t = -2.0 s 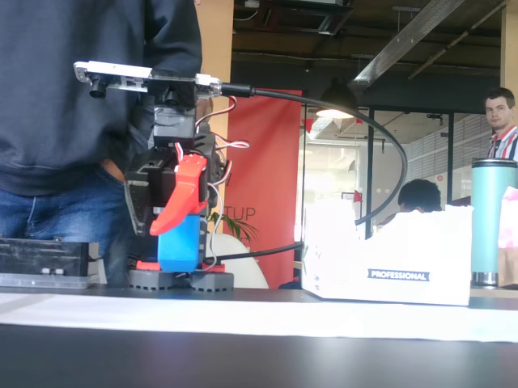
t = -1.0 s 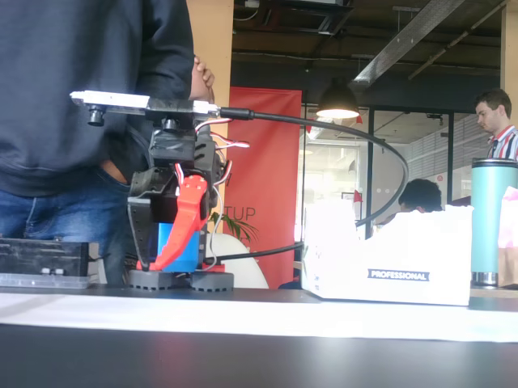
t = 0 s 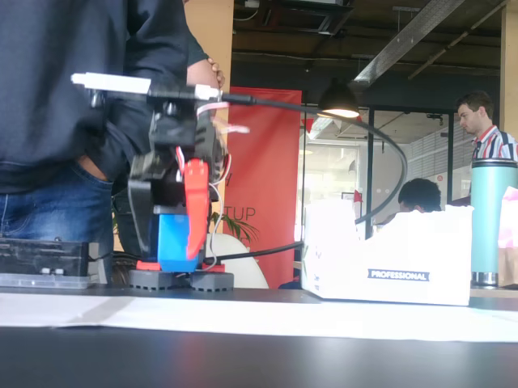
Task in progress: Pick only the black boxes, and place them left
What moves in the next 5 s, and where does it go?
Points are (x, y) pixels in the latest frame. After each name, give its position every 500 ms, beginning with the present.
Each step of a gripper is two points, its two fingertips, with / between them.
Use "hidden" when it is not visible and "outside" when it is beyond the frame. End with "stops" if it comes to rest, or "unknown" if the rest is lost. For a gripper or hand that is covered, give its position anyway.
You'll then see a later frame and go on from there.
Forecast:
black and white box: hidden hidden hidden (54, 261) (99, 263) (172, 221) (244, 179) (304, 172) (343, 217) (383, 261) (378, 264)
black and white box: hidden hidden hidden hidden hidden hidden hidden hidden hidden (2, 261) (17, 261)
yellow cube: hidden hidden hidden hidden (0, 295) (33, 297) (67, 298) (99, 299) (130, 300) (160, 302) (196, 302)
gripper: (153, 261)/(185, 262) (152, 168)/(233, 177) (60, 130)/(162, 153) outside/(105, 205) (52, 273)/(169, 284) (86, 318)/(123, 321) (201, 253)/(234, 255) (328, 181)/(360, 177) (380, 170)/(405, 164) (356, 210)/(417, 206) (376, 181)/(436, 171)

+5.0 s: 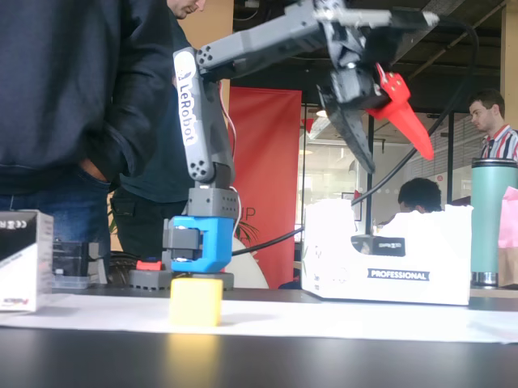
black and white box: (17, 261) (49, 264) (76, 264) (103, 265) (130, 266) (155, 266) (189, 257) (259, 195) (362, 109) (386, 167) (410, 225)
yellow cube: (196, 302) (234, 304) (263, 305) (293, 306) (321, 307) (350, 308) (387, 309) (430, 312) (461, 313) hidden hidden
red cube: hidden hidden hidden hidden (27, 284) (50, 284) (80, 285) (114, 286) (149, 288) (184, 289) (220, 290)
green cube: hidden hidden hidden hidden hidden hidden hidden hidden (11, 296) (57, 297) (102, 299)
gripper: (376, 181)/(436, 171) (277, 137)/(384, 136) (166, 125)/(288, 134) (88, 141)/(223, 163) (65, 185)/(210, 206) (81, 276)/(229, 290) (144, 314)/(194, 316) (235, 223)/(278, 224) (362, 132)/(397, 126) (378, 184)/(407, 181) (398, 227)/(429, 225)

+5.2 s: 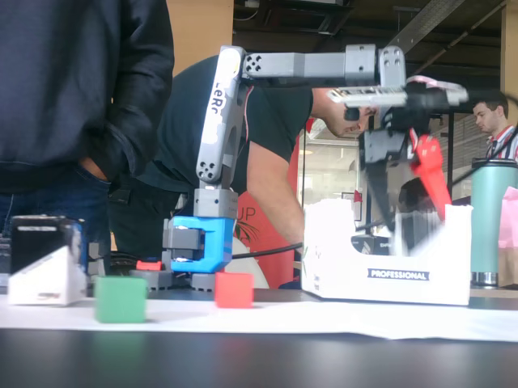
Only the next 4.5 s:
black and white box: (420, 248) (414, 266) stops
black and white box: (47, 261) (91, 262) (130, 264) (173, 266) (211, 268) (242, 258) (320, 195) (382, 171) (353, 217) (355, 262)
red cube: (234, 290) (274, 292) (311, 293) (351, 295) (384, 296) (414, 297) (451, 299) (482, 300) (499, 301) hidden
green cube: (121, 299) (174, 301) (223, 302) (275, 304) (318, 306) (356, 308) (405, 309) (446, 311) (482, 312) (516, 313)
gripper: (396, 238)/(442, 236) (342, 176)/(409, 169) (209, 142)/(317, 147) (157, 161)/(279, 168) (179, 240)/(301, 247) (222, 293)/(259, 296) (298, 201)/(332, 201) (379, 176)/(407, 172) (324, 226)/(369, 227) (327, 149)/(387, 138)

